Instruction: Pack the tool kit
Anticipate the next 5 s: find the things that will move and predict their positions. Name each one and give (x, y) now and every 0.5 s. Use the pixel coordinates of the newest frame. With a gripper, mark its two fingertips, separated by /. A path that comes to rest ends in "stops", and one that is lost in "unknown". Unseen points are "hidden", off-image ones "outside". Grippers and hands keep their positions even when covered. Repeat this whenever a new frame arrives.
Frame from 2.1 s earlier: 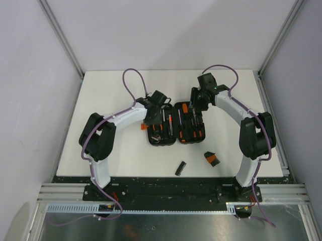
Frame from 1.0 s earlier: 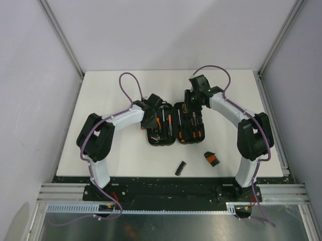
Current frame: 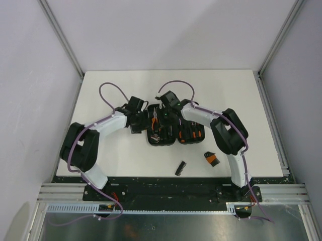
robot's left gripper: (141, 132)/(151, 129) (145, 130)/(151, 127) (147, 129)/(149, 128) (145, 129)/(148, 128) (141, 128)/(145, 127) (140, 131)/(144, 129) (140, 131)/(144, 129) (137, 130)/(147, 126) (145, 130)/(159, 131) (176, 144)/(188, 153) (177, 165)/(187, 175)
robot's right gripper: (159, 127)/(160, 127) (160, 125)/(162, 124) (160, 123)/(163, 123) (159, 118)/(161, 118) (152, 123)/(153, 123) (153, 123)/(153, 123) (153, 122)/(154, 121) (160, 102)/(169, 101) (185, 123)/(196, 123) (211, 127)/(222, 130) (216, 127)/(226, 131)

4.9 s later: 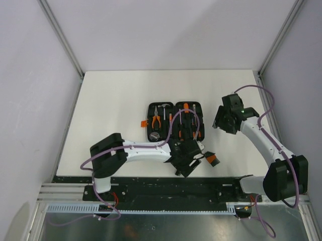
black screwdriver bit strip: (181, 168) (182, 169) (183, 170) (180, 167) hidden (159, 120) stops
hex key set in orange holder: (212, 159) (212, 159) (212, 159) (212, 159) (212, 159) (212, 159) (212, 159) (212, 159) (212, 159) (209, 161) (207, 164)
robot's left gripper: (176, 163)/(187, 174) (180, 169)/(186, 173) (182, 165)/(188, 170) (184, 164)/(187, 167) (172, 142)/(175, 144) (159, 113)/(162, 113) (155, 114)/(162, 116) (151, 103)/(164, 105) (149, 105)/(163, 107) (147, 105)/(161, 106) (147, 107)/(160, 108)
robot's right gripper: (216, 127)/(226, 131) (216, 132)/(226, 135) (217, 131)/(227, 134) (218, 130)/(227, 134) (217, 130)/(227, 133) (216, 134)/(226, 138) (218, 140)/(230, 146) (205, 152)/(220, 157) (200, 150)/(215, 151) (202, 150)/(216, 152) (197, 156)/(211, 159)

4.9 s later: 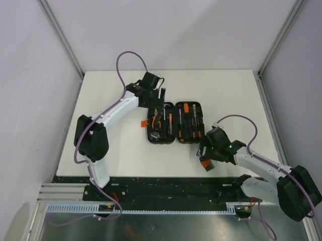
hex key set in orange holder: (207, 164) (207, 165) (207, 166) (204, 165) (203, 163) (207, 161) (208, 160) (207, 159) (205, 156) (203, 152) hidden
robot's left gripper: (147, 106)/(161, 108) (146, 108)/(160, 110) (146, 109)/(160, 110) (145, 108)/(159, 110) (144, 106)/(158, 108) (136, 104)/(151, 104) (135, 104)/(149, 104) (136, 105)/(150, 105) (136, 105)/(150, 105) (136, 105)/(150, 105) (130, 108)/(145, 107)
robot's right gripper: (197, 154)/(211, 157) (202, 160)/(217, 163) (196, 165)/(212, 166) (199, 162)/(208, 163) (199, 160)/(208, 160) (187, 132)/(192, 132) (197, 149)/(213, 150) (201, 161)/(215, 162) (203, 160)/(212, 160) (199, 153)/(208, 153) (174, 129)/(182, 128)

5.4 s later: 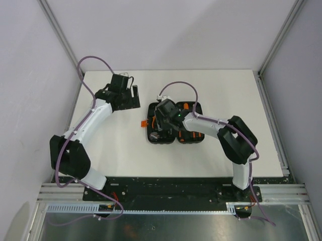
robot's left gripper: (123, 107)/(138, 105) (123, 108)/(137, 105) (129, 111)/(143, 109) (148, 119)/(153, 119) (159, 119)/(160, 119) (159, 118)/(159, 118) (158, 114)/(158, 114) (159, 118)/(159, 118) (157, 121)/(158, 121) (142, 111)/(151, 109) (138, 120)/(141, 119)
robot's right gripper: (159, 126)/(167, 124) (155, 125)/(167, 121) (167, 113)/(180, 112) (188, 112)/(200, 114) (191, 115)/(203, 117) (193, 116)/(205, 118) (194, 116)/(205, 119) (195, 116)/(206, 118) (196, 116)/(206, 119) (202, 118)/(213, 123) (206, 119)/(211, 124)

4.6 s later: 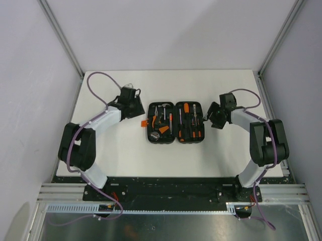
black tool case with orange latch: (176, 123) (176, 123) (176, 122) (177, 122) (178, 122) (179, 120) (177, 118) (174, 116) (171, 114) (167, 115) (163, 118)
robot's left gripper: (136, 114)/(144, 112) (139, 121)/(141, 120) (143, 124)/(144, 123) (143, 124)/(144, 123) (145, 124)/(146, 123) (146, 123)/(147, 123) (147, 123)/(147, 123) (147, 123)/(148, 123) (147, 123)/(148, 123) (148, 123)/(149, 122) (141, 122)/(144, 121)
robot's right gripper: (203, 120)/(212, 125) (206, 118)/(210, 124) (204, 119)/(207, 123) (205, 118)/(207, 122) (209, 116)/(210, 119) (206, 118)/(207, 120) (203, 108)/(203, 110) (200, 105)/(200, 108) (190, 99)/(191, 101) (173, 100)/(174, 103) (162, 103)/(164, 106)

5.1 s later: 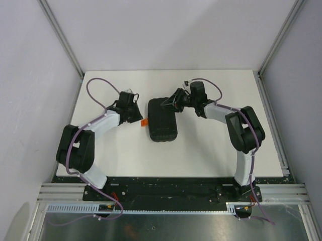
robot's left gripper: (139, 119)/(142, 118) (135, 121)/(140, 119) (136, 125)/(144, 121) (136, 125)/(142, 121) (139, 124)/(142, 123) (140, 123)/(142, 121) (140, 122)/(141, 121) (140, 120)/(140, 119) (140, 119)/(141, 119) (142, 117)/(143, 117) (145, 116)/(145, 115)
robot's right gripper: (161, 104)/(163, 107) (165, 104)/(170, 106) (167, 114)/(180, 113) (166, 113)/(179, 111) (165, 113)/(177, 110) (166, 112)/(177, 110) stops

